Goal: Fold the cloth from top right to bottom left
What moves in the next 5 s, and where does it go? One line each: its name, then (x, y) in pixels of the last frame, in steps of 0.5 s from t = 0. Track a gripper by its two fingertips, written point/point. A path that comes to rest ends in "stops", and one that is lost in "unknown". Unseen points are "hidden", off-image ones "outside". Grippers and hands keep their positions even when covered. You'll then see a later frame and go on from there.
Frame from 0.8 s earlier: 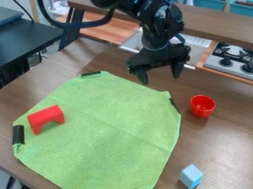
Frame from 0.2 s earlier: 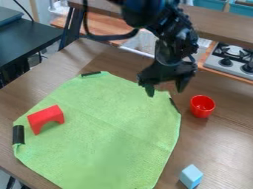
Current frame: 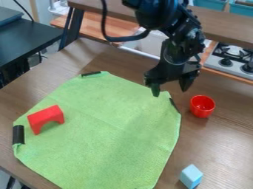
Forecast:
green cloth: (99, 133) (99, 133) (99, 133) (99, 133) (101, 134) (100, 135) (93, 137) (84, 136) (76, 133) (68, 131) (61, 135)
red arch block: (46, 119) (46, 119) (46, 119) (46, 119) (51, 118) (53, 118) (53, 118) (53, 118) (53, 118) (53, 118) hidden
black robot gripper: (156, 96)/(184, 91) (155, 97)/(181, 93) (157, 106)/(182, 103) (160, 111)/(180, 109) (163, 114)/(174, 112) (152, 107)/(159, 105) (124, 101)/(131, 100) (91, 103)/(98, 102) (62, 101)/(70, 100) (37, 100)/(45, 98) (22, 101)/(31, 98)

